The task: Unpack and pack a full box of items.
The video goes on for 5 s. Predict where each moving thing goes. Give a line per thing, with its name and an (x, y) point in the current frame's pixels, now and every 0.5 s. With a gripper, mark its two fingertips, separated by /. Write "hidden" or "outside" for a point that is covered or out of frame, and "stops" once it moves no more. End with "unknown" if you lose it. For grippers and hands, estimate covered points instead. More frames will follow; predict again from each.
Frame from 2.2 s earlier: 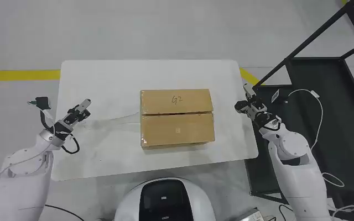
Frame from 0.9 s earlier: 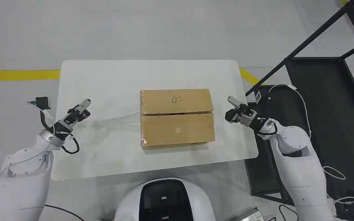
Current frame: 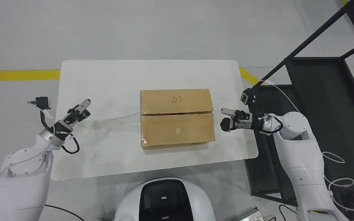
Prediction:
brown cardboard box: (177, 118) (177, 118) (174, 119) (174, 119) (174, 124) (174, 128) stops
robot's left gripper: (88, 106)/(89, 101) (88, 106)/(89, 101) (88, 106)/(89, 101) (88, 106)/(89, 101) (88, 106)/(89, 101) (88, 106)/(89, 101) (88, 106)/(89, 101) (88, 106)/(89, 101) (102, 100)/(102, 99) (135, 105)/(138, 112) (137, 105)/(139, 111)
robot's right gripper: (222, 109)/(220, 124) (217, 109)/(214, 120) (216, 108)/(208, 120) (224, 111)/(207, 125) (218, 140)/(205, 152) (199, 151)/(197, 159) (200, 140)/(201, 146) (211, 140)/(204, 147) (239, 115)/(222, 131) (251, 109)/(231, 126) (251, 109)/(231, 126)

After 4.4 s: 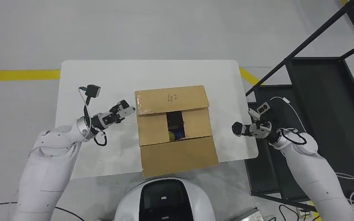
brown cardboard box: (175, 130) (175, 130) (175, 130) (175, 130) (175, 130) (175, 126) (174, 120) (174, 120) (175, 124) (175, 122) (175, 120)
robot's left gripper: (132, 104)/(134, 110) (137, 105)/(139, 111) (145, 110)/(144, 111) (156, 122)/(154, 123) (148, 119)/(146, 115) (151, 100)/(148, 94) (149, 81)/(144, 68) (143, 78)/(143, 63) (137, 84)/(144, 71) (119, 73)/(126, 64) (115, 81)/(113, 81)
robot's right gripper: (251, 109)/(231, 126) (251, 109)/(231, 126) (251, 109)/(231, 126) (251, 109)/(231, 126) (251, 109)/(231, 126) (251, 109)/(231, 126) (251, 109)/(231, 126) (251, 109)/(231, 126) (251, 109)/(231, 126) (251, 109)/(231, 126) (218, 106)/(206, 121)

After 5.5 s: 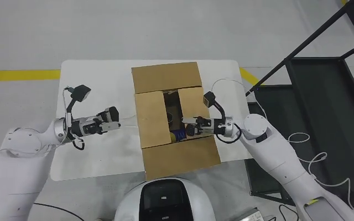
robot's left gripper: (121, 113)/(118, 126) (131, 123)/(127, 137) (126, 122)/(121, 125) (121, 114)/(115, 109) (114, 101)/(105, 97) (108, 93)/(91, 94) (121, 115)/(119, 110) (132, 119)/(132, 112) (128, 103)/(126, 99) (154, 97)/(160, 93) (174, 99)/(188, 95)
robot's right gripper: (183, 119)/(185, 129) (183, 119)/(185, 128) (171, 120)/(176, 129) (163, 120)/(173, 127) (144, 130)/(154, 134) (113, 154)/(127, 150) (117, 151)/(130, 146) (164, 124)/(167, 127) (182, 119)/(181, 125) (203, 110)/(200, 120) (206, 112)/(202, 123)

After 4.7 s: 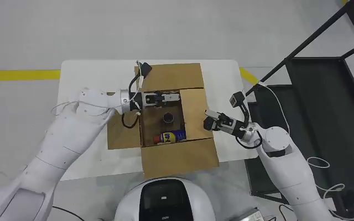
brown cardboard box: (169, 120) (169, 120) (169, 120) (169, 120) (169, 120) (169, 120) (169, 120) (170, 120) (167, 119) (158, 119) (159, 119)
hollow metal cylinder: (168, 118) (168, 118) (168, 118) (168, 118) (168, 118) (169, 118) (169, 118) (169, 117) (166, 117) (156, 118) (155, 118)
blue WD-40 spray can: (174, 136) (174, 136) (174, 136) (174, 136) (174, 136) (175, 136) (175, 135) (176, 135) (173, 135) (162, 135) (161, 135)
round metal flange: hidden hidden hidden hidden hidden (185, 123) (185, 122) (184, 121) (181, 120) (173, 122) (172, 122)
robot's left gripper: (168, 100)/(179, 97) (174, 102)/(190, 97) (174, 101)/(190, 96) (180, 100)/(196, 94) (189, 91)/(201, 85) (200, 89)/(211, 84) (194, 92)/(203, 88) (172, 96)/(178, 94) (131, 94)/(133, 93) (112, 105)/(108, 102) (99, 111)/(88, 108)
robot's right gripper: (207, 110)/(203, 121) (205, 113)/(201, 124) (202, 115)/(199, 126) (198, 127)/(196, 137) (188, 142)/(190, 150) (196, 129)/(195, 138) (227, 110)/(221, 114) (216, 96)/(222, 106) (205, 105)/(210, 115) (195, 104)/(200, 114) (181, 109)/(193, 106)

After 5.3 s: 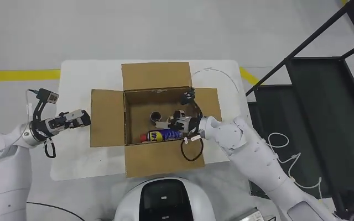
hollow metal cylinder: (155, 118) (157, 118) (159, 118) (160, 118) (160, 118) (160, 118) (160, 118) (160, 118) (160, 118) (161, 116) (170, 112)
robot's left gripper: (92, 115)/(81, 112) (100, 120)/(94, 121) (98, 118)/(91, 118) (80, 108)/(67, 105) (80, 105)/(66, 102) stops
robot's right gripper: (155, 125)/(174, 116) (148, 127)/(168, 112) (148, 127)/(168, 112) (148, 127)/(168, 112) (148, 127)/(168, 112) (148, 127)/(168, 112) (149, 128)/(170, 112) (147, 127)/(169, 112) (148, 123)/(164, 113) (150, 118)/(158, 113) (161, 114)/(168, 109)

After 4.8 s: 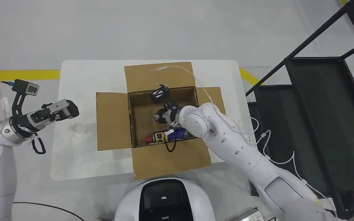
hollow metal cylinder: (162, 114) (182, 109) (185, 108) (186, 107) (211, 107) (236, 108) (238, 108) (235, 109) (233, 111) (233, 111) hidden
robot's right gripper: (154, 117)/(161, 111) (173, 112)/(180, 106) (175, 110)/(183, 105) (176, 108)/(184, 103) (218, 99)/(227, 96) (238, 102)/(246, 102) (234, 105)/(241, 105) (229, 104)/(237, 104) (226, 102)/(244, 103) (217, 86)/(243, 80) (173, 117)/(197, 101)

